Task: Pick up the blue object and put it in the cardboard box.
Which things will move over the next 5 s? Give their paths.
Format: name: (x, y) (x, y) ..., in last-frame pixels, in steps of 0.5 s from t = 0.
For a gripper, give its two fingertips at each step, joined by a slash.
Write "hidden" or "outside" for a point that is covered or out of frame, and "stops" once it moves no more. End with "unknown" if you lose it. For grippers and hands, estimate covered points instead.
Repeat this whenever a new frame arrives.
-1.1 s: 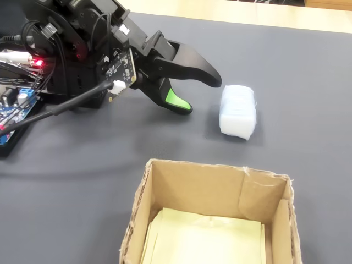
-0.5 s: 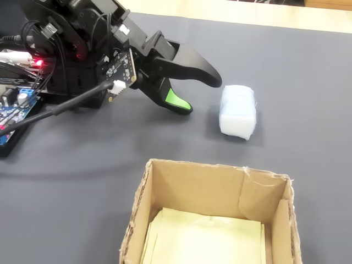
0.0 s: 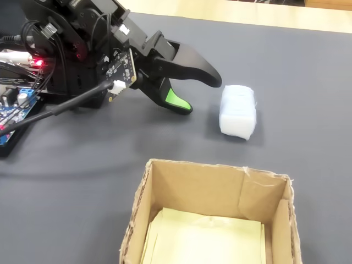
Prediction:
light blue foam block: (238, 112) (238, 112) (238, 112) (238, 112) (238, 112) (238, 112) (237, 112) (237, 113) (238, 108) (240, 95) (243, 81)
gripper: (210, 92)/(189, 107) (210, 92)/(189, 107) (210, 92)/(189, 106) (214, 87)/(192, 103) (223, 78)/(196, 90) (251, 82)/(221, 91) (251, 106)/(221, 110) (251, 114)/(227, 116) (255, 110)/(235, 116) (257, 89)/(237, 99) (261, 69)/(244, 86)

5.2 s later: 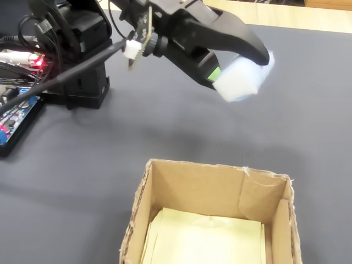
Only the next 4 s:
light blue foam block: (244, 75) (222, 125) (214, 197) (230, 258) (235, 257) stops
gripper: (263, 68)/(246, 86) (258, 113)/(243, 130) (221, 177)/(210, 183) (239, 150)/(221, 163) (299, 35)/(273, 69) (250, 59)/(229, 81) (214, 88)/(193, 103) (211, 90)/(189, 105) (210, 91)/(189, 106)

